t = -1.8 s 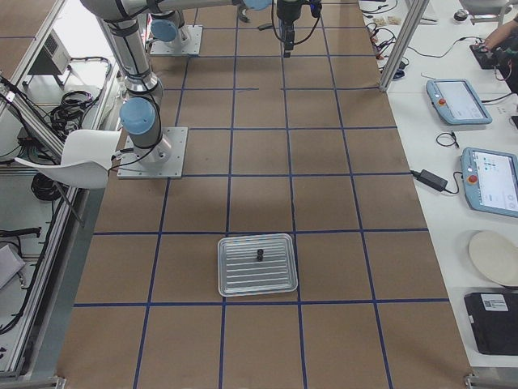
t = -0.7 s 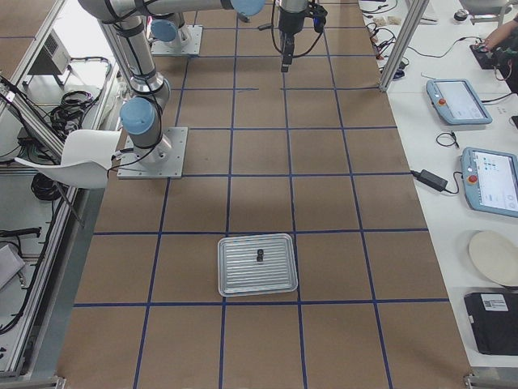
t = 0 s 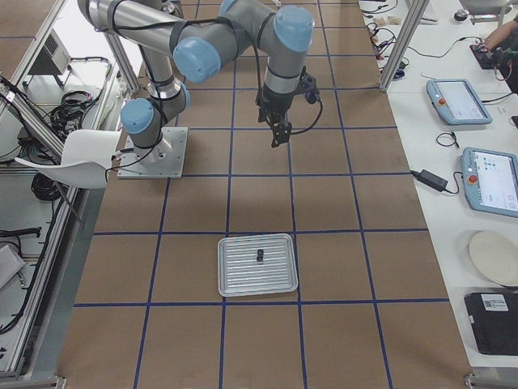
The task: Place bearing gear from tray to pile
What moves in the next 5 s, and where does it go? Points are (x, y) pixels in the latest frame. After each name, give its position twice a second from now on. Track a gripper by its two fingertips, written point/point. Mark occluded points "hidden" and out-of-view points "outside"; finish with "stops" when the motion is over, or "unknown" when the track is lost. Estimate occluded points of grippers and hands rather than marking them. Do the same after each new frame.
small black bearing gear: (260, 252) (260, 252) (260, 252) (260, 252) (260, 252) (261, 243) (265, 215) (270, 178) (277, 126) (282, 82) (280, 84)
robot's right gripper: (262, 124)/(275, 148) (247, 206)/(269, 224) (245, 240)/(270, 248) (251, 246)/(275, 248) (254, 251)/(275, 252) (260, 253)/(268, 253) (260, 234)/(267, 236) (266, 166)/(271, 170) (273, 105)/(276, 110) (281, 79)/(282, 83) (279, 79)/(279, 83)

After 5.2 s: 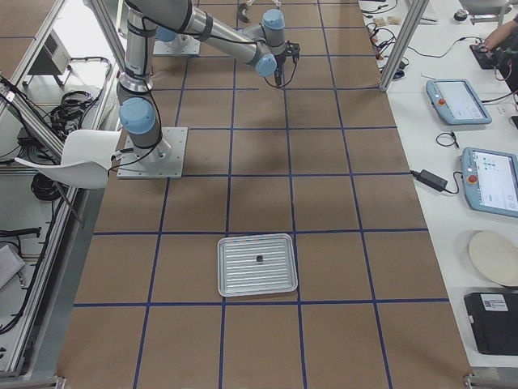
robot's left gripper: outside outside (283, 27)/(285, 38) (279, 66)/(281, 78) (276, 79)/(277, 92) (275, 82)/(276, 94) (277, 84)/(278, 90) (282, 76)/(282, 79) (284, 41)/(284, 44) (278, 15)/(277, 18) (270, 14)/(269, 16)
robot's right gripper: (279, 77)/(279, 85) (284, 73)/(288, 88) (282, 103)/(289, 119) (269, 171)/(276, 192) (259, 233)/(266, 256) (257, 245)/(264, 266) (258, 250)/(264, 265) (258, 252)/(262, 264) (259, 255)/(261, 261) (256, 239)/(258, 245) (262, 165)/(263, 171)

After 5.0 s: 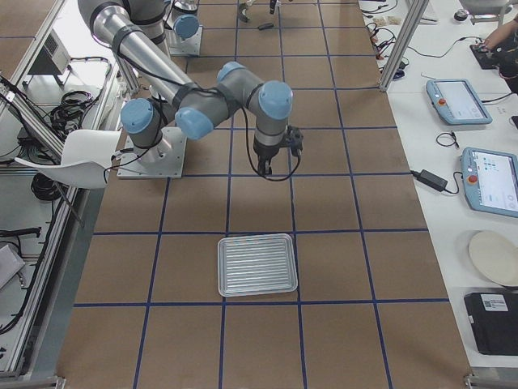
robot's left gripper: (270, 13)/(270, 15) (271, 8)/(269, 15) outside/(280, 3) (289, 2)/(287, 10) (289, 11)/(288, 19) (287, 36)/(288, 46) (282, 63)/(281, 74) (280, 75)/(278, 86) (279, 80)/(279, 85) (281, 75)/(281, 76) (286, 37)/(286, 39)
robot's right gripper: (262, 169)/(262, 175) (270, 102)/(269, 106) (280, 73)/(279, 77) (279, 77)/(277, 80) (289, 64)/(286, 77) (286, 53)/(285, 69) (270, 45)/(271, 61) stops

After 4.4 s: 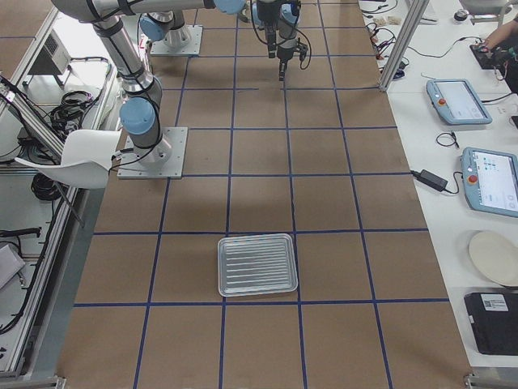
robot's left gripper: (280, 78)/(280, 80) (285, 44)/(285, 46) (281, 9)/(280, 10) (271, 6)/(271, 7) (269, 9)/(269, 11) (271, 2)/(270, 9) outside/(281, 1) outside outside stops

